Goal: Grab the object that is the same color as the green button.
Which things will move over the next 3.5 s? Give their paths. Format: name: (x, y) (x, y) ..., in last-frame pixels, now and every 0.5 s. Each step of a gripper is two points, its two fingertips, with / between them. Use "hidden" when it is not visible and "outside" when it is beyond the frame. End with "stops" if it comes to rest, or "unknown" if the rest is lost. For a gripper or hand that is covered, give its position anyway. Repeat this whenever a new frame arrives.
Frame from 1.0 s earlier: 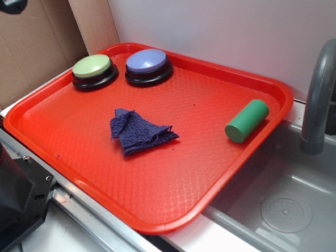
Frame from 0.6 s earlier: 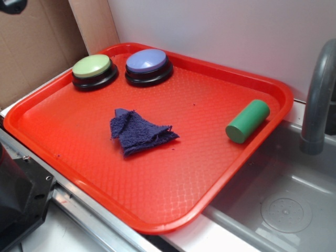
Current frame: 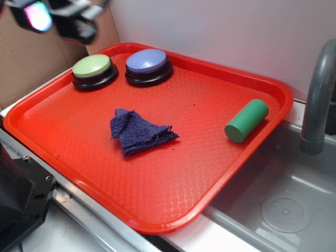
green cylinder: (247, 121) (247, 121) (245, 120) (242, 119) (238, 118) (213, 106) (176, 86) (138, 66)
robot's right gripper: (47, 36)/(81, 44) (133, 62)/(175, 68) (201, 97)/(242, 106) (229, 111)/(269, 122) (228, 113)/(264, 122) (221, 115)/(247, 122) (190, 92)/(217, 100) (142, 62)/(168, 69)

